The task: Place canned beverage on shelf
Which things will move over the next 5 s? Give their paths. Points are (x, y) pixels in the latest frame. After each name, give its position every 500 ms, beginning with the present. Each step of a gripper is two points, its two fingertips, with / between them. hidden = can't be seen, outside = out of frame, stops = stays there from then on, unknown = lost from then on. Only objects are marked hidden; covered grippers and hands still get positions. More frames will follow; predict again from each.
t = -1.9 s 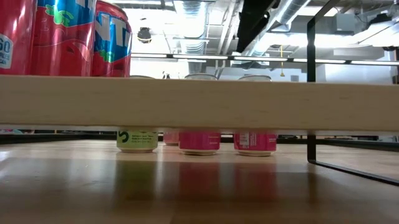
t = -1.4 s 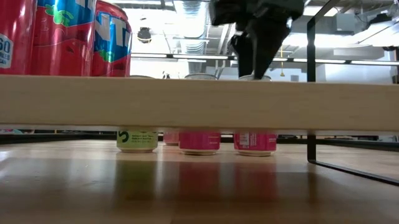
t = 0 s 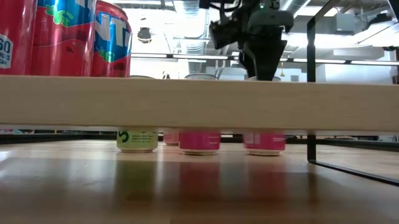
pink and silver beverage can: (264, 116) (264, 99) (259, 65) (274, 12) (251, 14) (255, 12) (259, 9) (259, 26) stops
black robot gripper: (264, 93)/(255, 94) (263, 77)/(261, 73) (276, 45)/(243, 42) outside outside outside outside outside outside outside outside

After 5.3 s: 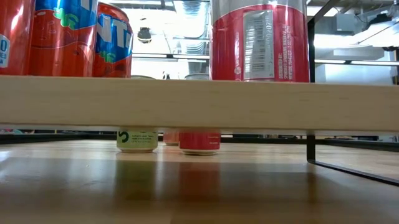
pink and silver beverage can: (259, 26) (259, 26) (259, 26) (247, 27) (251, 25) (199, 27) (163, 28) (197, 30) (211, 31) stops

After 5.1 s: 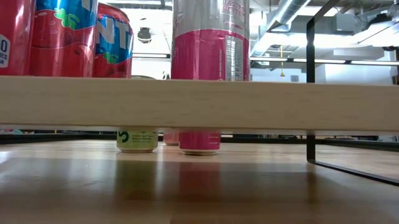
pink and silver beverage can: (211, 31) (220, 33) (228, 34) (232, 33) (227, 30) (207, 24) (187, 17) (167, 8) (170, 5) (170, 11) (176, 13)

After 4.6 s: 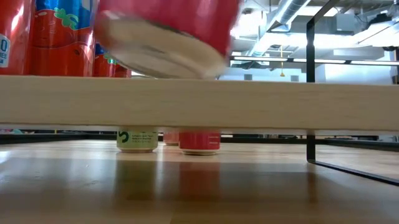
pink and silver beverage can: (170, 12) (178, 14) (187, 15) (188, 16) (183, 17) (174, 17) (151, 16) (142, 16) stops
black robot gripper: outside outside outside outside outside outside outside outside outside (208, 50)/(195, 58) (207, 78)/(193, 82)

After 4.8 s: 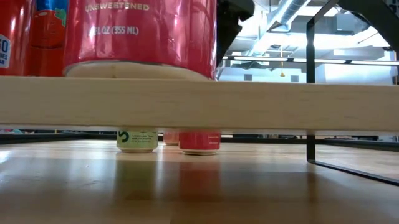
pink and silver beverage can: (199, 114) (200, 114) (204, 110) (211, 89) (215, 61) (220, 44) (217, 35) (205, 35) stops
black robot gripper: (207, 75)/(193, 79) (206, 83)/(193, 85) (206, 85)/(198, 85) (204, 67)/(211, 66) (201, 49)/(219, 45) outside outside outside outside outside outside

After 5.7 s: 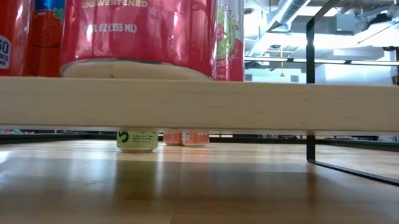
pink and silver beverage can: (140, 15) (140, 15) (140, 15) (140, 15) (140, 15) (140, 15) (91, 13) stops
pink and silver beverage can: (209, 37) (200, 37) (191, 37) hidden hidden hidden (157, 34) (156, 34) (151, 34) stops
black robot gripper: outside outside (231, 25)/(159, 22) outside outside outside outside outside (183, 23)/(132, 20) (211, 30)/(155, 29) (228, 34)/(168, 34)

